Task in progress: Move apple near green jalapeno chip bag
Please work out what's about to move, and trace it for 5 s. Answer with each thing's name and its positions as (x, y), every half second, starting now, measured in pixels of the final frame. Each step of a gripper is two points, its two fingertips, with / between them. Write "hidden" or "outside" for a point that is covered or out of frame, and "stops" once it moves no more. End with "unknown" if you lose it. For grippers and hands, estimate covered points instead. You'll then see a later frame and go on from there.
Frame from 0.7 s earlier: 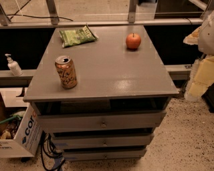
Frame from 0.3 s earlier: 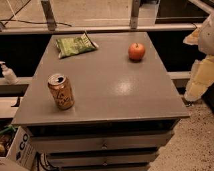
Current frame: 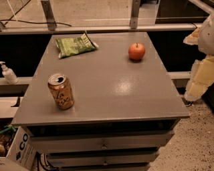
red apple: (137, 52) (137, 52) (137, 52) (137, 52) (137, 52) (137, 52) (137, 52) (136, 52) (136, 52) (129, 49) (118, 47)
robot gripper: (190, 99)/(184, 41) (170, 87)/(171, 42) (152, 79)/(158, 43) (146, 75)/(154, 42) (141, 71)/(151, 41) (136, 67)/(148, 39) (131, 63)/(145, 37) (131, 60)/(140, 41) (130, 58)/(135, 45) (124, 56)/(129, 43) (113, 53)/(119, 41)

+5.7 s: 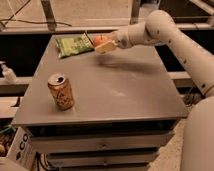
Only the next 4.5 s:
robot gripper: (96, 50)/(102, 37) (94, 49)/(100, 37) (92, 49)/(98, 37) (93, 50)/(99, 38) (93, 51)/(100, 39) (94, 51)/(101, 39) (94, 51)/(101, 39) (94, 56)/(107, 38) (97, 56)/(113, 36) (100, 53)/(118, 34)

